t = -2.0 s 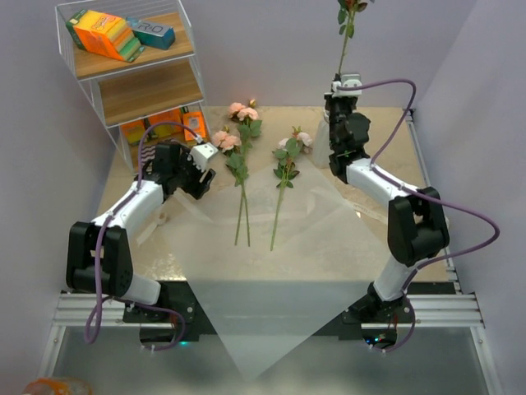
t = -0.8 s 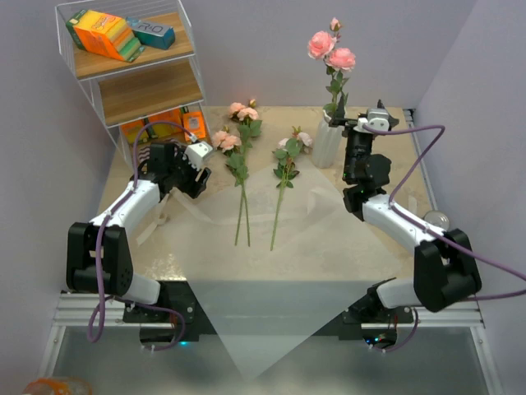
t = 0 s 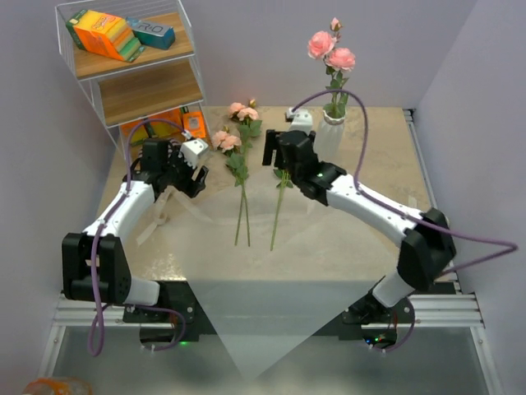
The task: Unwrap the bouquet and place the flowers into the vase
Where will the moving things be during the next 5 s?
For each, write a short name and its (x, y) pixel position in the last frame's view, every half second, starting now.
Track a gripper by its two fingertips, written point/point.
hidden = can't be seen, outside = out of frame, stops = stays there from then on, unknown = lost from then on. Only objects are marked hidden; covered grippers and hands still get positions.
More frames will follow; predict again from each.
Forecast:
pale pink rose stem: (287, 173) (287, 173) (287, 173) (287, 173) (288, 172) (288, 126) (289, 78) (325, 36) (361, 21) (370, 20) (360, 23)
robot's left gripper: (189, 173)/(205, 186) (188, 177)/(203, 191) (188, 176)/(202, 189) (186, 173)/(200, 186) (185, 169)/(199, 182) stops
robot's right gripper: (268, 148)/(293, 148) (274, 185)/(299, 185) (277, 180)/(297, 182) (280, 180)/(292, 182) (284, 180)/(287, 181) (281, 166)/(283, 166) (274, 116)/(277, 115) (337, 41)/(341, 40) (352, 28)/(356, 29) (366, 24)/(370, 25) (355, 31)/(358, 32)

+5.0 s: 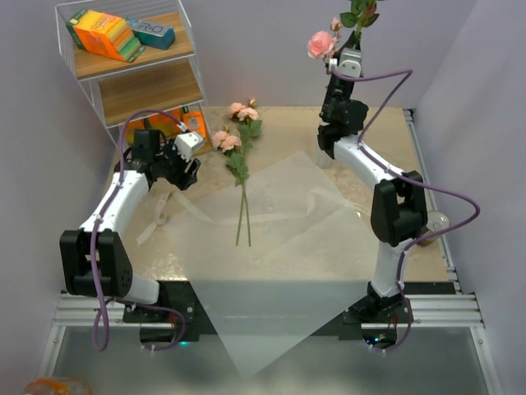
pale pink rose stem: (359, 23) (355, 44) (351, 65) (348, 76) stops
long peach rose stem: (244, 153) (244, 153) (244, 153) (244, 153) (244, 153) (244, 153) (244, 153) (246, 154) (268, 126) (304, 78) (340, 30)
robot's left gripper: (183, 167)/(196, 180) (183, 167)/(196, 180) (183, 166)/(196, 179) (180, 164)/(198, 181) (165, 164)/(186, 180) stops
robot's right gripper: (355, 31)/(358, 31) (344, 52)/(358, 54) (338, 37)/(376, 45) (287, 10)/(338, 7) (233, 153)/(251, 144) (249, 164)/(259, 162) (241, 158)/(253, 157) (243, 159)/(249, 158) (253, 150)/(254, 150) (270, 74)/(271, 74) outside

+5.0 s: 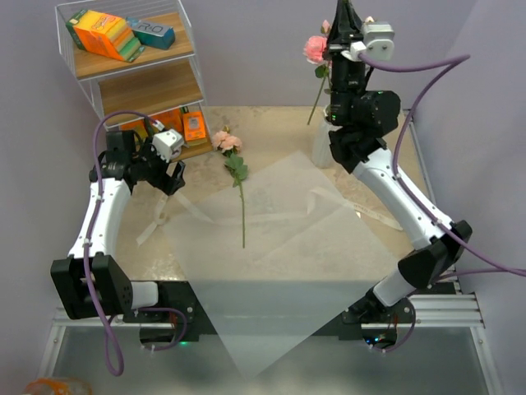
long peach rose stem: (341, 29) (346, 13) (348, 14) (334, 21) (323, 37) (317, 55) (312, 63) (302, 58) (302, 59) (302, 61) (342, 52)
robot's left gripper: (165, 167)/(184, 183) (166, 167)/(185, 183) (168, 169)/(186, 184) (167, 165)/(186, 181) (165, 161)/(185, 179) (163, 156)/(184, 174) stops
robot's right gripper: outside (343, 0)/(344, 0) outside (336, 23)/(337, 23) (324, 66)/(332, 65) (336, 62)/(371, 63) (323, 78)/(353, 77) (357, 64)/(383, 71) (338, 89)/(339, 89) (274, 96)/(274, 96) (324, 56)/(324, 56)

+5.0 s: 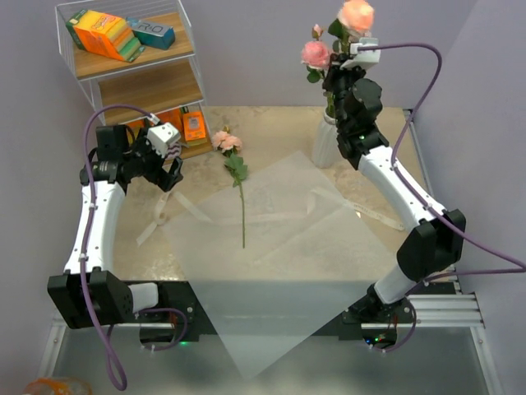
long peach rose stem: (347, 51) (364, 58) stops
short peach rose stem: (235, 173) (235, 173) (235, 173) (235, 173) (235, 173) (236, 172) (246, 126) (286, 59) (356, 25) (353, 25) (346, 37)
robot's left gripper: (161, 157)/(182, 176) (161, 157)/(182, 176) (161, 157)/(182, 176) (161, 157)/(183, 175) (161, 158)/(183, 176) (160, 157)/(182, 176) (158, 157)/(181, 176) (159, 157)/(181, 176) (160, 159)/(182, 177) (163, 152)/(184, 170) (166, 144)/(186, 163)
robot's right gripper: (331, 55)/(331, 55) (296, 90)/(314, 86) (236, 151)/(259, 142) (228, 183)/(250, 173) (231, 180)/(247, 174) (239, 177)/(239, 177) (248, 136)/(249, 136) (295, 67)/(295, 67) (359, 26)/(359, 26) (355, 32)/(356, 32) (344, 41)/(344, 41)

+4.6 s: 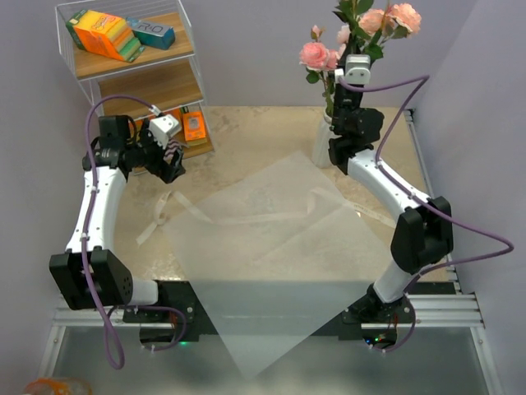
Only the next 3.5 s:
short peach rose stem: (353, 25) (343, 42) (332, 74) (328, 91) (325, 97) stops
robot's left gripper: (164, 151)/(185, 170) (167, 144)/(186, 162) (166, 144)/(186, 162) (164, 144)/(184, 163) (161, 145)/(182, 164) (160, 147)/(182, 166) (163, 149)/(184, 168) (169, 164)/(189, 179)
robot's right gripper: (353, 33)/(353, 33) (344, 42)/(344, 42) (328, 72)/(358, 71) (343, 75)/(381, 76) (331, 94)/(363, 96) (332, 106)/(364, 111) (332, 136)/(361, 143) (326, 175)/(352, 183)

